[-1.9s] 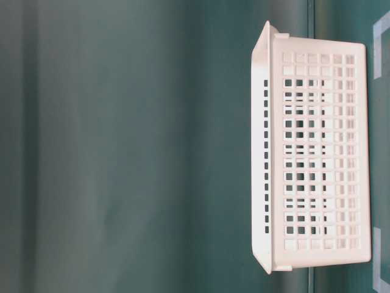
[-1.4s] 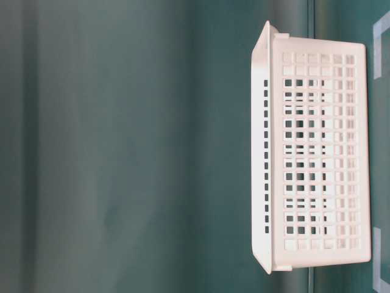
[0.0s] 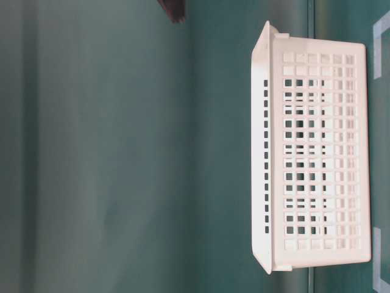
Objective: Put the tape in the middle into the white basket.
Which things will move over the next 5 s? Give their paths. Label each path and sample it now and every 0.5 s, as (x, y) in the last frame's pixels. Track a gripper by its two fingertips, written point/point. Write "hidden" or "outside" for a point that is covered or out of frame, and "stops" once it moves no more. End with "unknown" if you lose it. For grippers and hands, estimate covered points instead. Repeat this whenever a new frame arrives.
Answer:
black gripper: (175, 22)/(182, 20) (192, 66)/(202, 46) (233, 84)/(247, 70) (281, 96)/(304, 83) (319, 104)/(349, 91) (349, 115)/(379, 102) (374, 127)/(389, 115) (387, 137)/(389, 124) (389, 143)/(389, 131) (389, 147)/(389, 135) (389, 150)/(389, 139)

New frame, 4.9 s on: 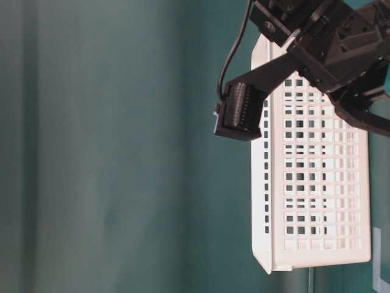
teal tape roll: hidden hidden hidden (344, 140) (307, 135) (265, 130) (246, 127) (234, 119) (236, 117) (270, 115) (345, 113)
black gripper: (389, 149)/(389, 138) (389, 151)/(389, 142) (389, 153)/(389, 144) (359, 148)/(374, 143) (297, 139)/(320, 136) (257, 134)/(274, 132) (241, 130)/(253, 131) (230, 124)/(239, 126) (233, 123)/(241, 126) (240, 124)/(248, 125) (238, 127)/(244, 127)

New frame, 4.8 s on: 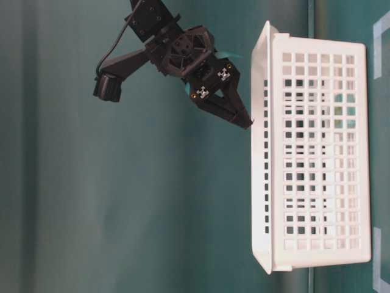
teal tape roll: (345, 110) (345, 118) stops
black gripper: (243, 125)/(249, 126) (227, 132)/(233, 131) (225, 115)/(243, 112) (228, 90)/(249, 76) (231, 65)/(255, 41) (233, 50)/(259, 21) outside outside outside outside outside

